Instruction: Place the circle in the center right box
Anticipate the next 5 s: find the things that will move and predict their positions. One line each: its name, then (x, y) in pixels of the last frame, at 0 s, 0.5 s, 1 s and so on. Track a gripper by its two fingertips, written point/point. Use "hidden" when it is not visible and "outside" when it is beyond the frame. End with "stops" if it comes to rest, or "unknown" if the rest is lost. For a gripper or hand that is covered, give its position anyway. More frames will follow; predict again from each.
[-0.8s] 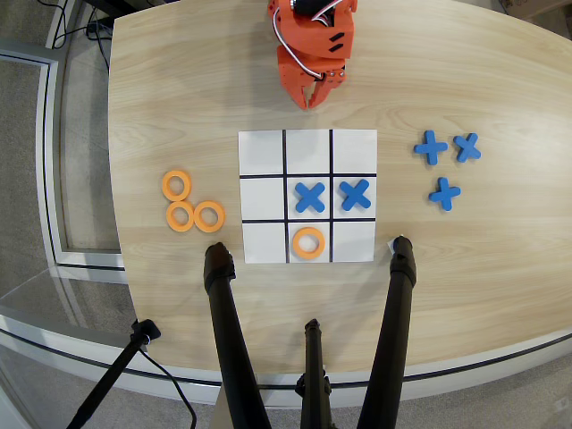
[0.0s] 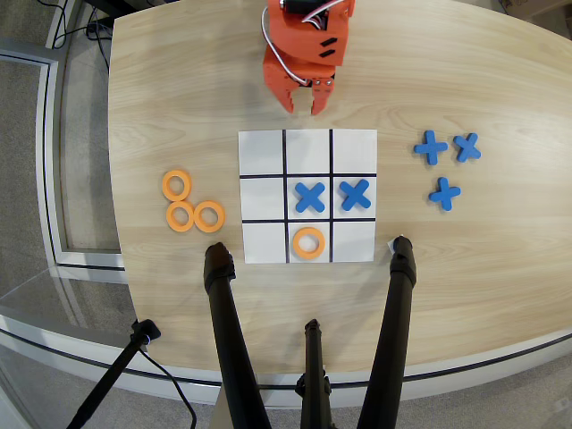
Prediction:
orange ring: (209, 216) (209, 216) (209, 216) hidden hidden hidden hidden hidden hidden (266, 188) (258, 185)
orange ring: (181, 216) (181, 216) (181, 216) (181, 216) (181, 216) (182, 217) (172, 219) (163, 221) stops
gripper: (295, 112)/(310, 114) (268, 156)/(287, 162) (234, 208)/(251, 217) (214, 223)/(229, 233) (213, 220)/(227, 229) (211, 215)/(227, 226) (214, 211)/(217, 213) (224, 203)/(227, 205) (272, 209)/(276, 211) (278, 195)/(282, 197) (275, 190)/(278, 191)

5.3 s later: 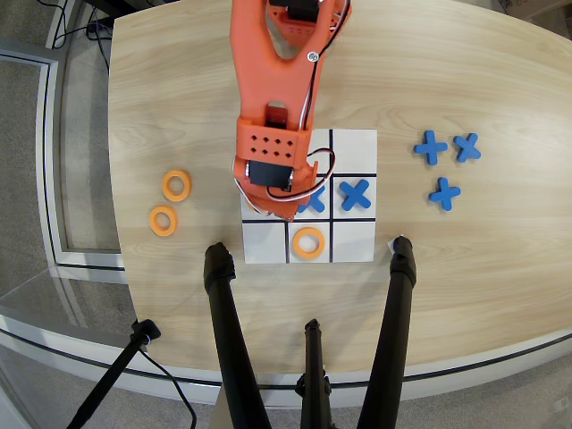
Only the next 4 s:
gripper: (275, 200)/(278, 201) (276, 203)/(279, 205) (271, 210)/(281, 215) (269, 177)/(282, 182) (304, 117)/(316, 117) (295, 105)/(295, 105) (225, 43)/(225, 43) (224, 16)/(224, 16) (224, 17)/(224, 17)

